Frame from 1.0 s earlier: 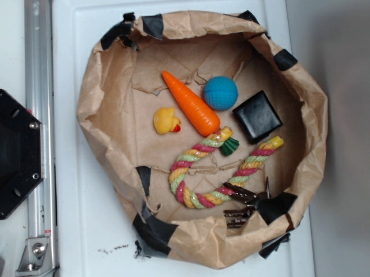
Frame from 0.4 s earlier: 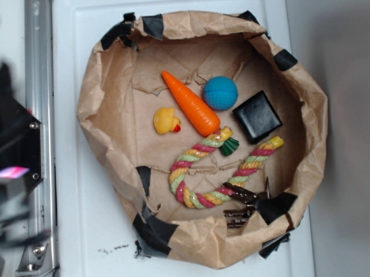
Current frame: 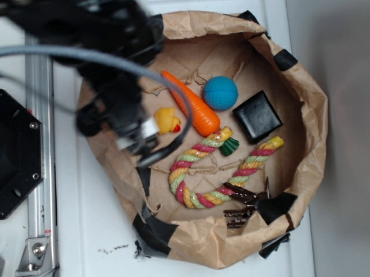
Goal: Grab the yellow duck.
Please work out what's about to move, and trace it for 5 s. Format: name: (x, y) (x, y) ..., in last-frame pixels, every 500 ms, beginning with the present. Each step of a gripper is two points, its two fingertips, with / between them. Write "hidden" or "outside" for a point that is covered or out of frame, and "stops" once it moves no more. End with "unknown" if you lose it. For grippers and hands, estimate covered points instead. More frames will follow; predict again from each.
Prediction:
yellow rubber duck: (166, 121) (166, 121) (166, 118) (164, 112) (162, 111) (162, 112) (154, 118) (140, 130) (143, 130) stops
orange toy carrot: (198, 111) (198, 111) (198, 111) (198, 111) (198, 111) (198, 111) (204, 110) (215, 107) stops
blue ball: (220, 93) (220, 93) (220, 93) (220, 93) (220, 93) (220, 93) (226, 92) (238, 89) stops
black robot gripper: (140, 144)/(119, 95) (180, 136)/(151, 87) (182, 140)/(153, 91) (179, 130)/(150, 86) (176, 121)/(142, 81) (173, 117)/(140, 80) (182, 121)/(151, 88) (185, 138)/(160, 100) (177, 144)/(150, 104) (164, 154)/(134, 106) (163, 154)/(132, 106)

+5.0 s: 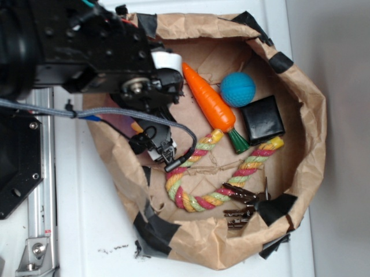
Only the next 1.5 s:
yellow rubber duck: (145, 129) (141, 126) (138, 120) (149, 112)
black robot gripper: (163, 154)/(132, 106) (158, 152)/(137, 108) (152, 140)/(134, 103) (164, 130)/(145, 96)

